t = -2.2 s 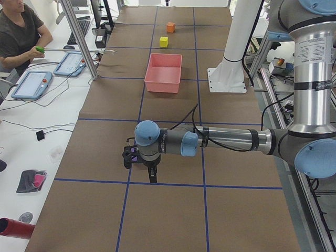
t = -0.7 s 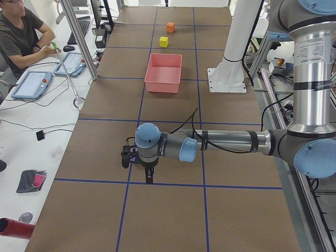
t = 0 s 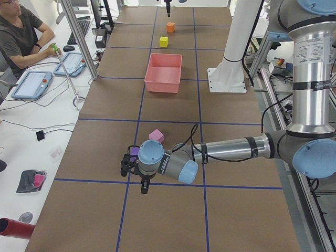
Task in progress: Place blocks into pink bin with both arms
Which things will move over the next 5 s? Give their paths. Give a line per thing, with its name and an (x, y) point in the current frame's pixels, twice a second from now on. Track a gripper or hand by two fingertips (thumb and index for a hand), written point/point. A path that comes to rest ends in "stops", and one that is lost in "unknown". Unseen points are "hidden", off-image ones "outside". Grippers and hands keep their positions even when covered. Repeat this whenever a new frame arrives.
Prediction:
orange block: (171, 27) (171, 27) (171, 27) (171, 27) (169, 28) (164, 28) (159, 29) (158, 34) (160, 41) (163, 48) (165, 59)
hand on the left: (54, 46)/(58, 50) (54, 46)/(58, 50) (45, 48)/(49, 52) (31, 52)/(34, 56) (21, 65)/(24, 68) (20, 68)/(22, 72) (19, 72)/(21, 75) (18, 71)/(20, 75) (22, 67)/(25, 70) (28, 63)/(32, 65) (28, 63)/(32, 65)
hand on the right: (32, 51)/(31, 55) (30, 50)/(30, 54) (31, 47)/(31, 51) (32, 43)/(34, 46) (33, 41)/(37, 44) (37, 41)/(40, 44) (40, 41)/(43, 43) (41, 41)/(45, 43) outside outside outside
robot's left gripper: (144, 188)/(147, 170) (146, 182)/(150, 164) (147, 183)/(151, 165) (147, 182)/(150, 165) (143, 174)/(145, 157) (139, 161)/(140, 146) (140, 156)/(141, 143) (141, 158)/(142, 145) (140, 157)/(142, 144) (138, 155)/(140, 141) (138, 159)/(140, 145)
robot's right gripper: (169, 17)/(170, 13) (168, 24)/(170, 20) (168, 27)/(170, 23) (168, 28)/(170, 24) (168, 28)/(169, 26) (161, 29)/(163, 26) (155, 27)/(158, 25) (153, 32)/(157, 30) (155, 40)/(159, 38) (159, 47)/(163, 45) (163, 55)/(167, 53)

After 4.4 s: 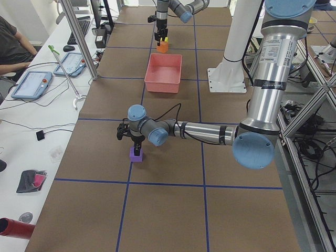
orange block: (162, 47) (164, 57) (166, 67) (166, 66) (166, 66) hidden hidden hidden hidden (166, 66) hidden
purple block: (136, 155) (136, 155) (136, 155) (136, 154) (135, 143) (146, 113) (159, 80) (165, 71) (167, 73) (169, 76) (170, 78)
robot's left gripper: (138, 155)/(140, 141) (137, 158)/(140, 144) (137, 161)/(140, 148) (137, 160)/(139, 148) (137, 149)/(138, 140) (140, 108)/(139, 100) (160, 76)/(158, 70) (170, 73)/(169, 68) (171, 77)/(169, 72) stops
robot's right gripper: (158, 46)/(162, 44) (162, 54)/(166, 52) (164, 57)/(169, 55) (160, 52)/(167, 49) (154, 37)/(160, 34) (158, 32)/(162, 28) (161, 33)/(164, 28) (161, 36)/(164, 31) (163, 40)/(166, 35) (165, 43)/(167, 37) (165, 43)/(167, 38)

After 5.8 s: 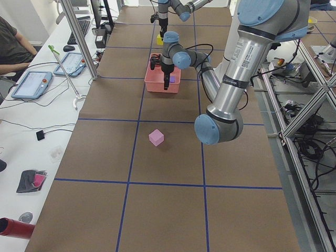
yellow block: (161, 40) (162, 47) (165, 53) (171, 61) (175, 66) (175, 69) (174, 71) stops
robot's left gripper: (165, 89)/(166, 79) (158, 116)/(162, 105) (154, 132)/(160, 122) (155, 132)/(162, 121) (152, 134)/(160, 124) (150, 140)/(158, 129) (151, 137)/(159, 127) (151, 135)/(161, 125) (147, 136)/(158, 127) (147, 140)/(157, 131) (148, 140)/(158, 131)
robot's right gripper: (163, 41)/(165, 38) (158, 43)/(161, 40) (166, 56)/(169, 53) (174, 65)/(176, 61) (177, 67)/(179, 63) (176, 66)/(180, 60) (174, 63)/(177, 58) (171, 60)/(175, 55) (167, 54)/(170, 48) (165, 47)/(168, 41) (165, 47)/(168, 41)

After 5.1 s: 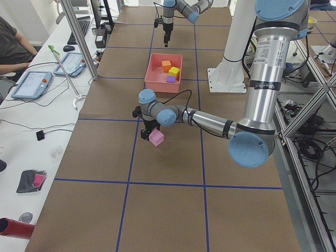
pink block: (156, 138) (156, 138) (156, 138) (157, 125) (159, 102) (160, 78) (160, 67) (158, 69) (157, 71) stops
robot's left gripper: (148, 140)/(158, 130) (150, 140)/(160, 130) (152, 140)/(162, 131) (153, 140)/(161, 131) (152, 118)/(157, 112) (157, 79)/(160, 72) (159, 66)/(161, 61) (155, 70)/(157, 65) (156, 74)/(158, 69) (156, 76)/(158, 71) (154, 74)/(157, 66)
robot's right gripper: (165, 47)/(168, 41) (165, 47)/(168, 41) (165, 47)/(168, 41) (165, 46)/(168, 40) (165, 42)/(167, 36) (164, 36)/(166, 30) (164, 34)/(166, 28) stops

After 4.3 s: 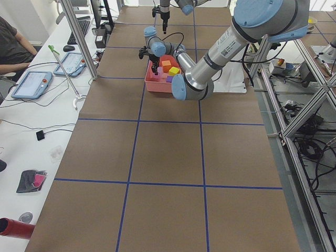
robot's left gripper: (157, 75)/(158, 70) (156, 76)/(158, 70) (153, 73)/(156, 64) (148, 96)/(154, 85) (135, 140)/(143, 126) (138, 171)/(145, 154) (145, 177)/(148, 159) (148, 181)/(150, 163) (147, 185)/(150, 167) (145, 179)/(148, 161) (146, 178)/(149, 160)
robot's right gripper: (165, 34)/(166, 28) (165, 33)/(166, 27) (164, 31)/(166, 25) (163, 20)/(164, 16) (164, 12)/(165, 8) (164, 10)/(165, 7) stops

